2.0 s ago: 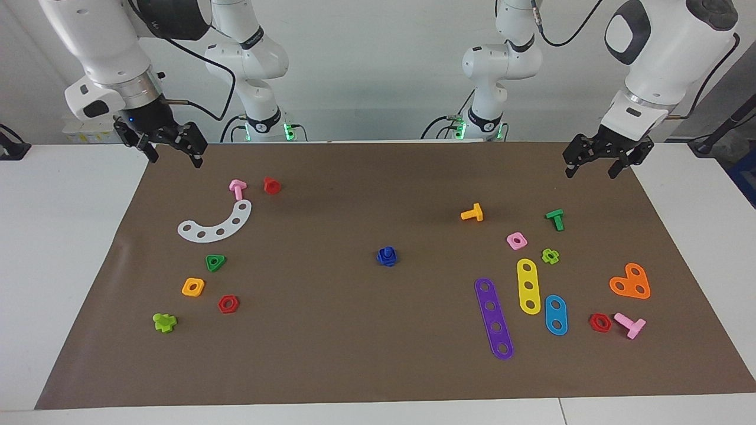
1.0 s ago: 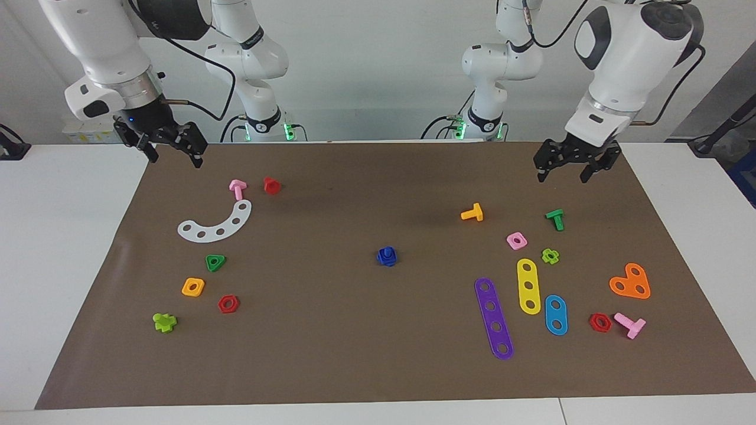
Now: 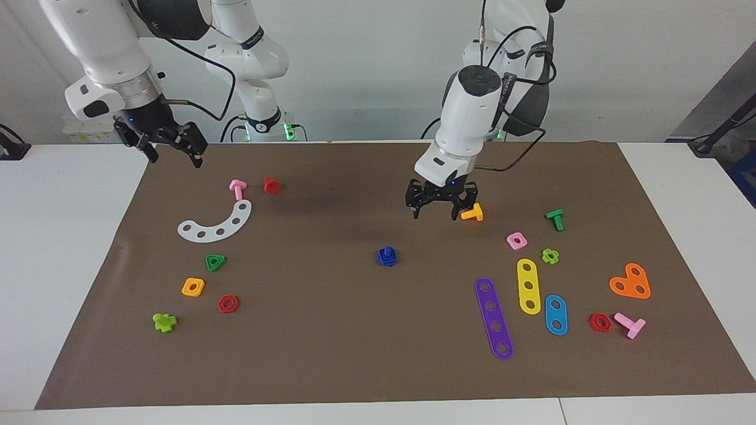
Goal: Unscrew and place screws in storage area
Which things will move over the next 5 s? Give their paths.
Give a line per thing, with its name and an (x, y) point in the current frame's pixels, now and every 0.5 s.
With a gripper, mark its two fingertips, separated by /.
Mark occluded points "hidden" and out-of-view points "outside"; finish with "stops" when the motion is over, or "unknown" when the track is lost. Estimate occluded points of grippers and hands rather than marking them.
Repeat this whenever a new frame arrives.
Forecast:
blue square nut: (386, 254) (386, 254) (386, 254) (386, 254) (386, 254) (388, 254) (391, 253) (391, 253) (393, 248) (413, 253) (454, 258)
robot's left gripper: (415, 216)/(450, 217) (376, 242)/(408, 244) (376, 254)/(405, 256) (377, 258)/(405, 260) (377, 256)/(401, 258) (378, 256)/(400, 258) (380, 256)/(399, 258) (381, 256)/(397, 257) (381, 250)/(398, 251) (400, 254)/(418, 253) (451, 263)/(469, 263)

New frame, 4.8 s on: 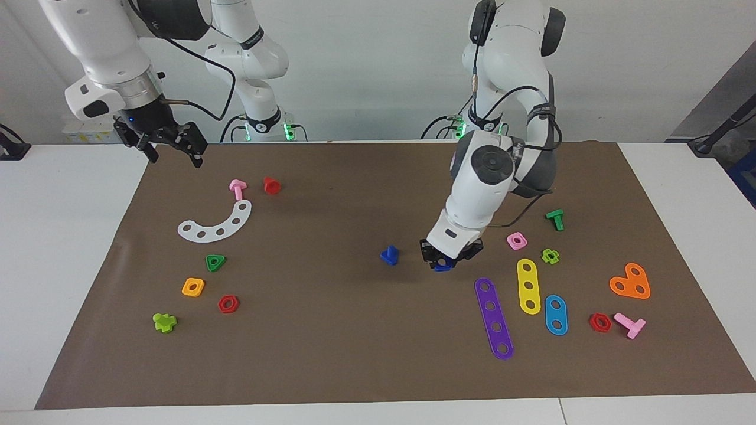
blue square nut: (443, 263) (472, 249) (483, 252) stops
blue triangle-head screw: (390, 256) (390, 256) (390, 256) (390, 256) (390, 256) (390, 256) (390, 256) (389, 256) (369, 257) (326, 258) (266, 264)
robot's left gripper: (432, 264)/(449, 263) (465, 249)/(481, 250) (474, 249)/(492, 252) (477, 249)/(509, 254) (538, 215)/(572, 216) (565, 173)/(602, 172) (564, 169)/(602, 168) (565, 172)/(602, 170) (565, 172)/(603, 172) stops
robot's right gripper: (157, 160)/(198, 165) (157, 160)/(198, 165) (201, 178)/(242, 181) (307, 215)/(344, 218) (373, 248)/(406, 247) (381, 254)/(399, 253) (380, 253)/(396, 252) (381, 253)/(396, 252) (384, 254)/(391, 254) (335, 253)/(342, 254) (257, 261)/(264, 261)

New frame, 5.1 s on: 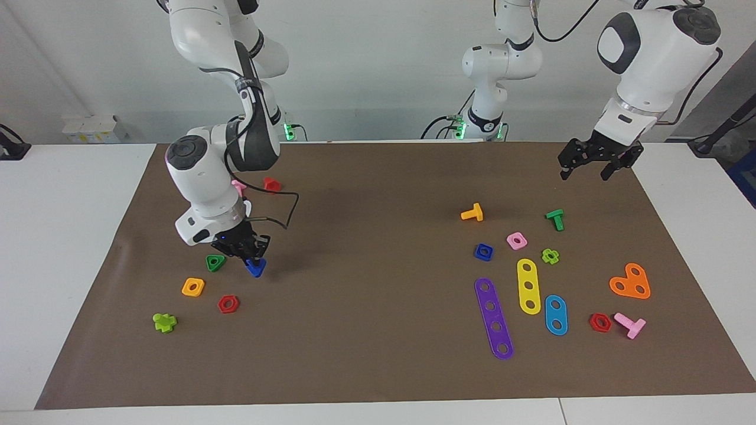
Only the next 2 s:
robot's right gripper: (249, 262)/(256, 263) (243, 259)/(250, 260) (222, 251)/(252, 253) (182, 195)/(222, 199) (163, 165)/(204, 171)

